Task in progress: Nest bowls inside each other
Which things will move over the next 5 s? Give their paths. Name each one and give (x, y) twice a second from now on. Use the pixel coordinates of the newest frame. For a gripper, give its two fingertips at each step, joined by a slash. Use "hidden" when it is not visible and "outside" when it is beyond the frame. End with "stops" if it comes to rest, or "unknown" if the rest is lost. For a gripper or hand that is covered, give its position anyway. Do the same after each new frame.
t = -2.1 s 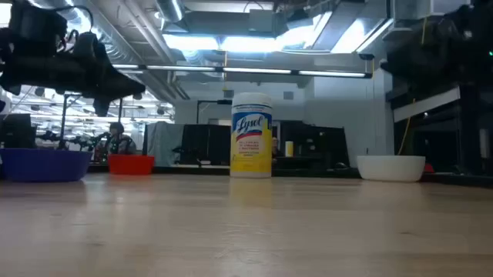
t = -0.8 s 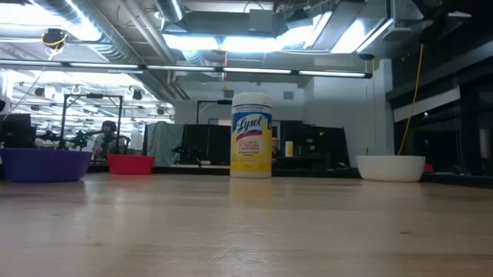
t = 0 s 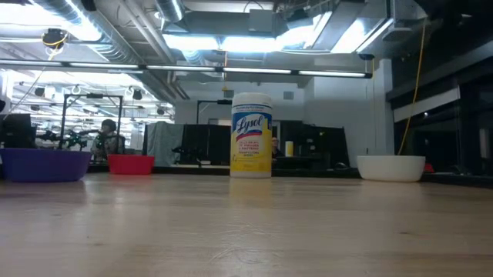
green bowl: hidden hidden hidden hidden hidden hidden hidden hidden hidden (458, 159) (358, 99)
robot's left gripper: outside outside outside (132, 93)/(133, 92) (155, 64)/(155, 63) (155, 64)/(155, 63) (155, 64)/(156, 63) (155, 64)/(156, 63) (155, 63)/(156, 62) (155, 64)/(155, 63) (163, 55)/(163, 55)
robot's right gripper: outside outside outside (449, 65)/(450, 67) outside outside outside outside outside outside (360, 89)/(360, 89)

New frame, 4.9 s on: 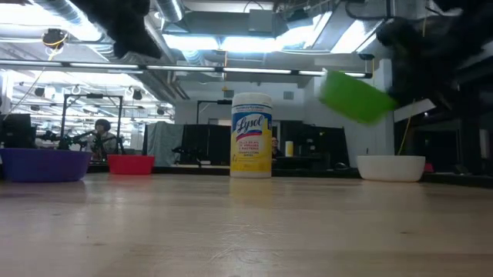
green bowl: (357, 97) (358, 106) (362, 117) (381, 133) hidden hidden hidden hidden hidden hidden hidden
robot's left gripper: (161, 58)/(161, 57) (166, 52)/(166, 52) (166, 60)/(167, 59) (166, 60)/(167, 59) (167, 59)/(167, 58) (167, 59)/(167, 58) (166, 66)/(166, 65) (150, 88)/(152, 87) (131, 138)/(137, 135) (126, 150)/(132, 149) (136, 144)/(142, 142)
robot's right gripper: (375, 104)/(375, 104) (364, 85)/(364, 85) (390, 118)/(390, 118) (410, 130)/(410, 130) (413, 133)/(414, 133) (401, 131)/(410, 132) (351, 76)/(357, 83) outside outside outside outside

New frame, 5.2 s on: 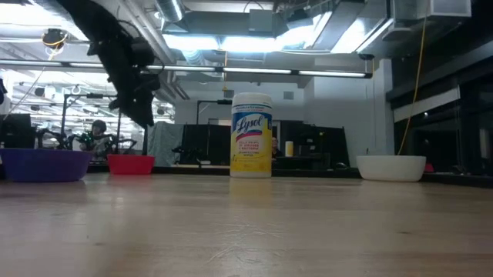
red bowl: (131, 165) (131, 165) (131, 165) (157, 105) (184, 45) hidden hidden hidden hidden hidden hidden
robot's left gripper: (146, 129)/(152, 127) (133, 154)/(138, 152) (134, 157)/(140, 156) (140, 165)/(143, 164) (187, 69)/(187, 69) outside outside outside outside outside outside

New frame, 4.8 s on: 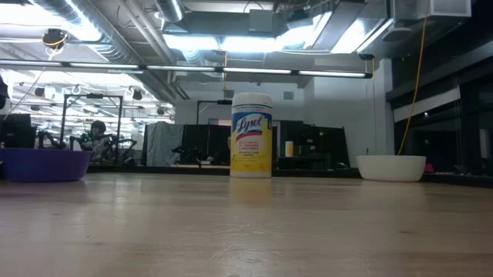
red bowl: hidden hidden hidden hidden (313, 75) (344, 112) (365, 133) (382, 142) (382, 151) (383, 158) (387, 158)
robot's left gripper: outside outside outside outside outside (226, 5)/outside (226, 1)/outside outside stops
robot's right gripper: outside outside outside outside outside (332, 108)/(332, 108) (344, 128)/(344, 128) (361, 137)/(361, 136) (364, 144)/(364, 144) (357, 144)/(368, 143) (372, 144)/(374, 144)

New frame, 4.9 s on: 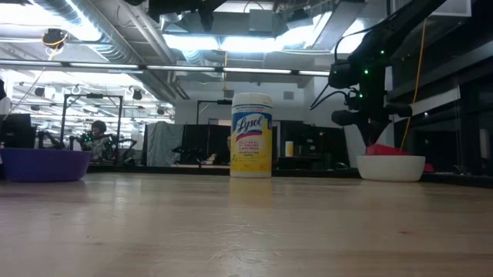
purple bowl: (45, 165) (45, 165) (45, 165) (45, 165) (45, 165) (45, 165) (45, 165) (66, 146) (118, 99) (170, 51) (201, 23)
robot's left gripper: outside outside outside (210, 64)/(210, 56) (129, 102)/(134, 91) (82, 115)/(90, 111) (67, 140)/(77, 138) (60, 156)/(68, 154) (62, 157)/(65, 156) (92, 143)/(92, 143) outside
robot's right gripper: (369, 144)/(373, 144) (370, 145)/(375, 144) (310, 122)/(319, 127) outside outside outside outside outside outside outside outside

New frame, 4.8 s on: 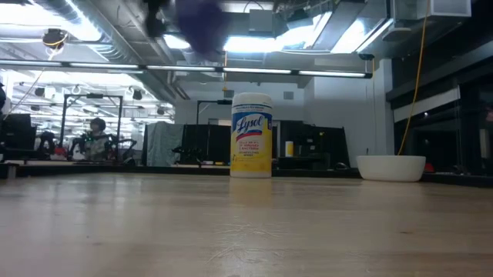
robot's left gripper: outside outside outside outside outside outside outside outside outside outside (252, 75)/(252, 67)

